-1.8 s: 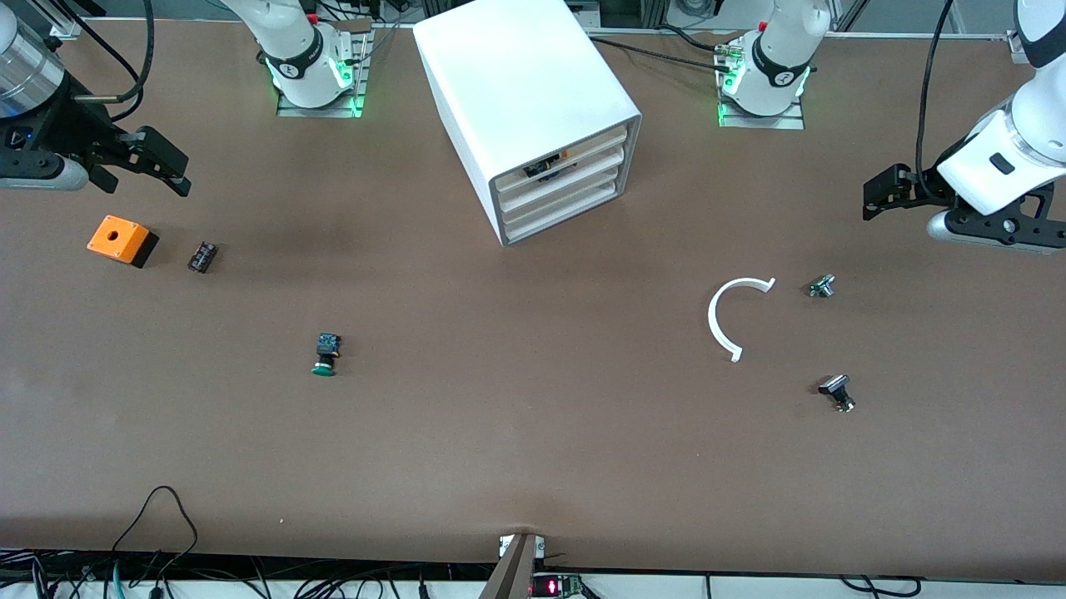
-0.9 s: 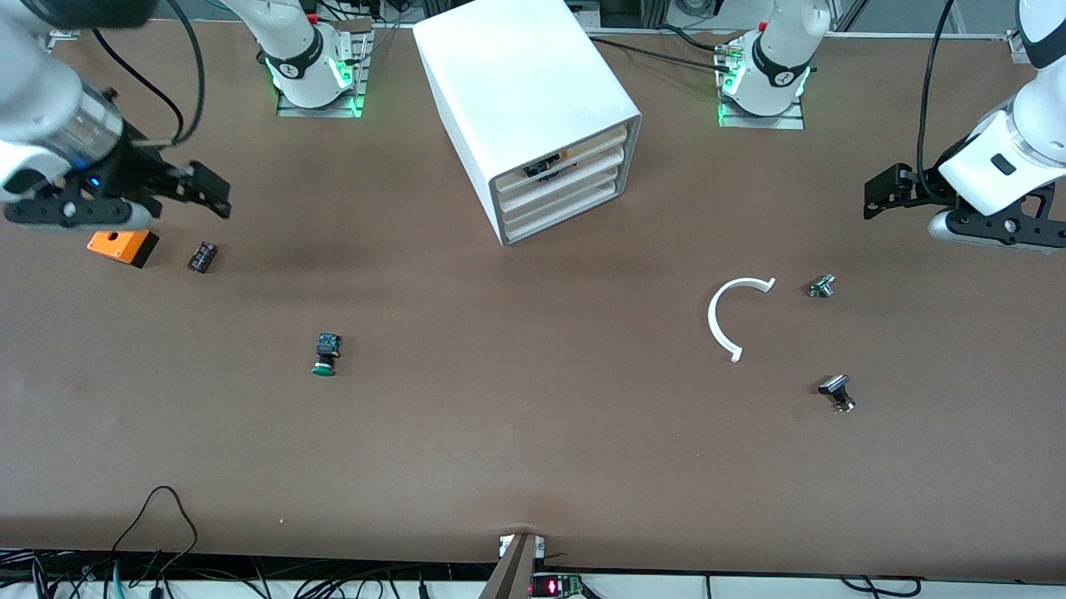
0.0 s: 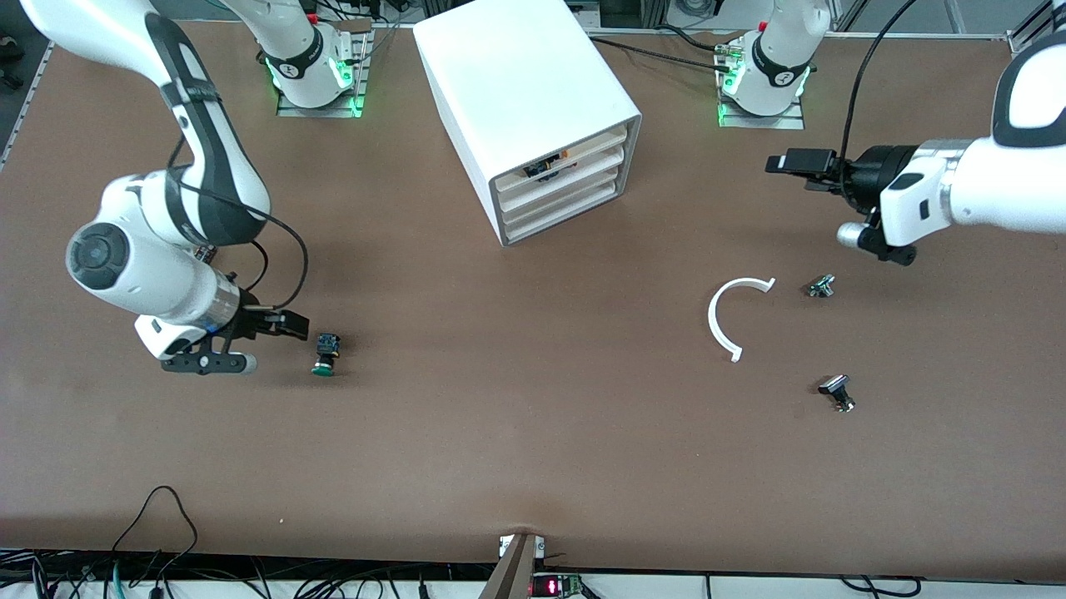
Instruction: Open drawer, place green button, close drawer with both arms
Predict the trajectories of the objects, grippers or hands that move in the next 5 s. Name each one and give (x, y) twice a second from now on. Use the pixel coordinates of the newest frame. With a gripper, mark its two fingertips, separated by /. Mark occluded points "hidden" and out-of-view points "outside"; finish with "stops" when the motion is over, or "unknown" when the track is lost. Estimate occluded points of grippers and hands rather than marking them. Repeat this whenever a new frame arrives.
green push button: (327, 354) (327, 354) (327, 356) (327, 357) (327, 358) (324, 370) (343, 364) (375, 345) (420, 321) (465, 296) (513, 275)
white drawer: (540, 158) (540, 158) (540, 158) (540, 158) (540, 158) (540, 158) (540, 158) (544, 166) (554, 184) (564, 202) (570, 213)
robot's left gripper: (767, 165)/(804, 182) (723, 193)/(737, 219) (688, 220)/(688, 249) (622, 214)/(622, 241) (597, 204)/(597, 221) (587, 190)/(587, 203) (585, 184)/(585, 194) (572, 186)/(573, 190) (579, 201)/(580, 204) (600, 239)/(601, 241) (609, 249)/(612, 259)
robot's right gripper: (255, 334)/(302, 335) (291, 353)/(333, 349) (303, 346)/(345, 341) (320, 346)/(342, 342) (318, 350)/(336, 346) (317, 360)/(336, 358) (331, 350)/(352, 350) (361, 330)/(383, 332) (389, 316)/(411, 320) (434, 290)/(457, 297) (516, 253)/(535, 265)

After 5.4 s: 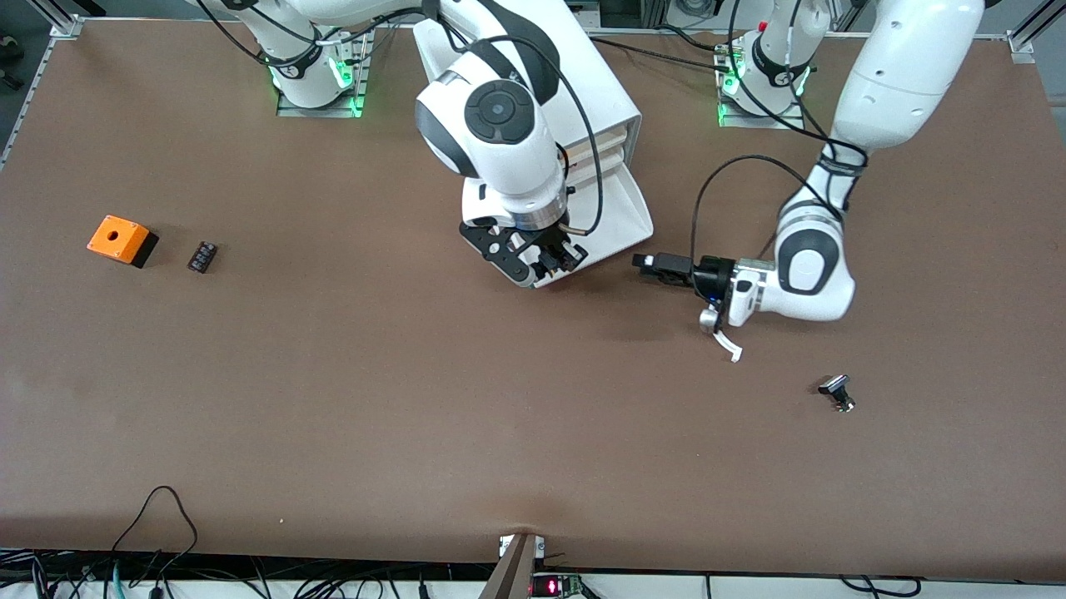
green push button: (551, 263) (568, 258) (571, 256) (571, 258) (570, 259) (570, 260) (570, 260) (568, 257) (561, 243) (551, 226) (544, 215)
white drawer: (570, 213) (570, 213) (570, 213) (570, 213) (570, 213) (570, 213) (570, 213) (568, 211) (561, 197) (552, 180) (546, 169)
robot's left gripper: (633, 262)/(641, 272) (665, 281)/(685, 280) (671, 289)/(707, 278) (657, 291)/(702, 270) (681, 305)/(726, 282) (655, 312)/(697, 290) (604, 301)/(642, 279) (581, 284)/(617, 263) (570, 257)/(606, 239) (561, 243)/(598, 226) (550, 227)/(587, 210)
robot's right gripper: (548, 252)/(565, 266) (566, 249)/(581, 262) (573, 244)/(586, 257) (568, 243)/(599, 273) (490, 252)/(537, 277) (385, 273)/(441, 291) (273, 283)/(333, 294) (195, 260)/(257, 265) (131, 216)/(194, 221) (131, 203)/(195, 208) (128, 199)/(193, 204)

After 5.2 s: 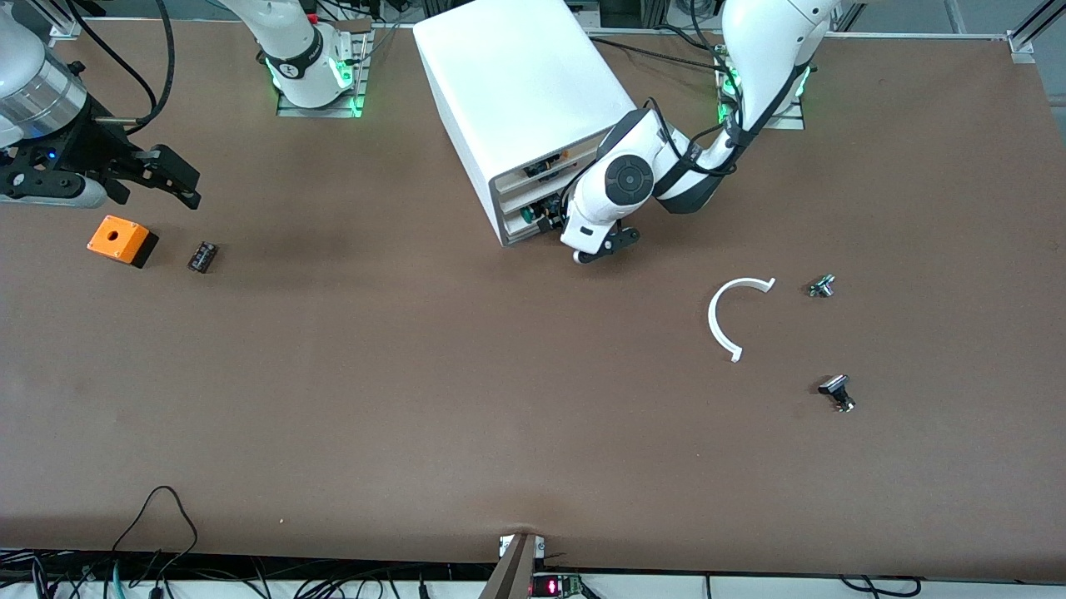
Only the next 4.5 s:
robot's left gripper: (548, 225)/(585, 208) (547, 222)/(583, 206) (543, 218)/(580, 202) (573, 255)/(609, 237) (634, 267)/(681, 255) (710, 286)/(764, 289) (793, 270)/(855, 281) (873, 242)/(940, 257) (881, 242)/(949, 257) (880, 241)/(946, 248)
robot's right gripper: (129, 198)/(193, 203) (125, 198)/(190, 203) (112, 197)/(180, 198) (108, 195)/(176, 196) stops

